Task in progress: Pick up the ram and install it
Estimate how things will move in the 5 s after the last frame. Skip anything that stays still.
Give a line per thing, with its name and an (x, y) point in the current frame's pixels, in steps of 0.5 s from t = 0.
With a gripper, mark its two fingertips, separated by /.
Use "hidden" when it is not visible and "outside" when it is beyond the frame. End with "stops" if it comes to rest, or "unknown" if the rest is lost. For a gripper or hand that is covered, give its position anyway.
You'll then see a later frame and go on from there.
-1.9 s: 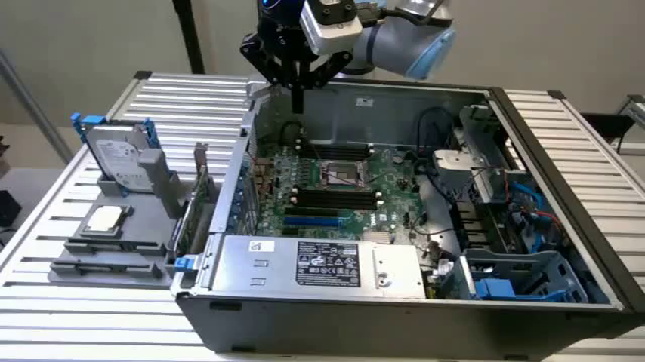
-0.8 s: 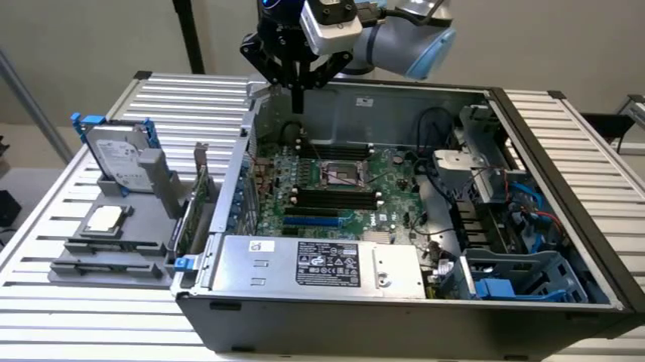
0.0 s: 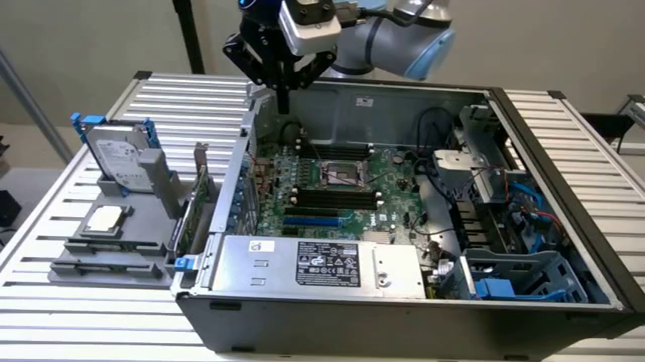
gripper: (286, 110)/(285, 110) (268, 111)/(268, 110) (250, 111)/(250, 111) (233, 111)/(232, 111) (215, 111)/(215, 111) (197, 111)/(197, 111) (179, 111)/(179, 111) (161, 112)/(161, 112) (144, 112)/(143, 112) (126, 114)/(126, 114) (111, 115)/(110, 115)

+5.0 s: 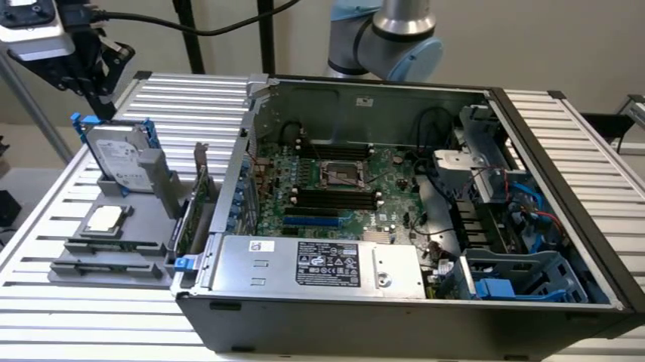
gripper: (111, 115)/(110, 115) (102, 119)/(102, 119) (95, 125)/(95, 125) (88, 133)/(88, 133) (81, 141)/(81, 141) (74, 149)/(74, 149) (69, 155)/(69, 155) (65, 161)/(64, 161) stops

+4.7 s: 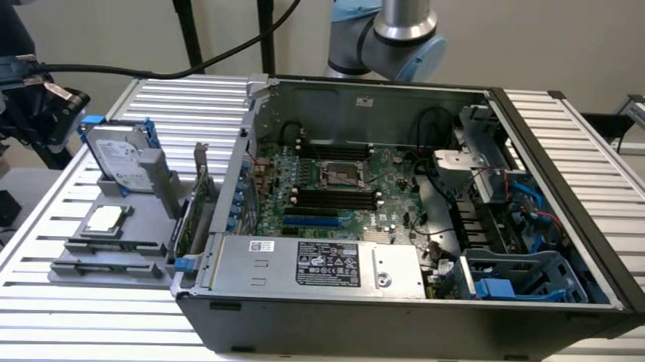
gripper: (64, 162)/(63, 162) (64, 162)/(63, 162) (64, 163)/(63, 163) (64, 164)/(63, 164) (64, 165)/(64, 165) (65, 166)/(64, 167) (65, 168)/(65, 168) (66, 170)/(66, 170) (67, 171)/(66, 171) stops

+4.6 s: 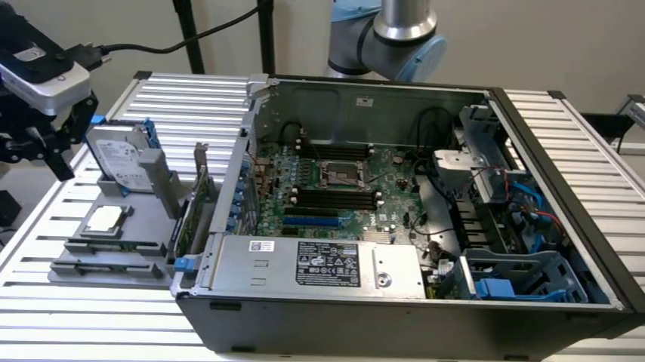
gripper: (68, 173)/(67, 173) (69, 175)/(68, 175) (70, 176)/(69, 177) (71, 178)/(70, 178) (71, 180)/(71, 180) (72, 182)/(72, 182) (73, 183)/(73, 184) (74, 185)/(74, 185) stops

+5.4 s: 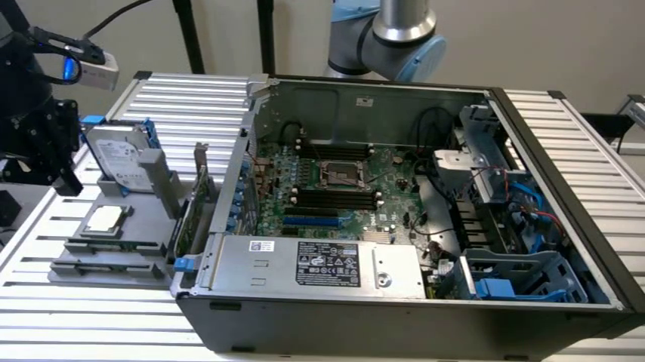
gripper: (73, 191)/(73, 191) (63, 199)/(63, 199) (63, 202)/(62, 202) (66, 198)/(60, 208) (70, 201)/(61, 214) (72, 207)/(63, 221) (75, 213)/(67, 226) (78, 219)/(70, 232) (81, 224)/(73, 238) (84, 230)/(77, 244) (87, 236)/(80, 250)

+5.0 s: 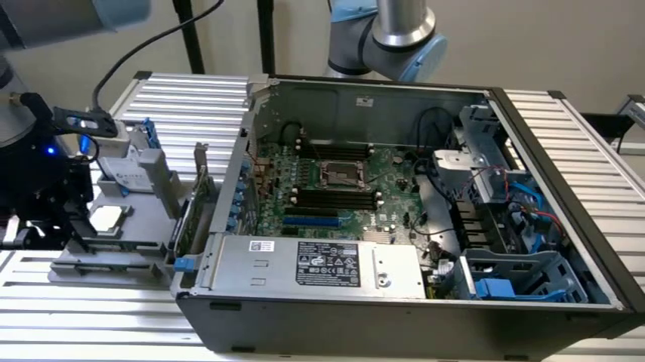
gripper: (87, 236)/(80, 250) (91, 241)/(84, 255) (95, 245)/(88, 258) (98, 248)/(91, 262) (101, 251)/(95, 264) (105, 252)/(98, 266) (105, 255)/(99, 269) (105, 259)/(99, 272) (108, 262)/(102, 275) (108, 263)/(103, 276) (108, 268)/(106, 271)

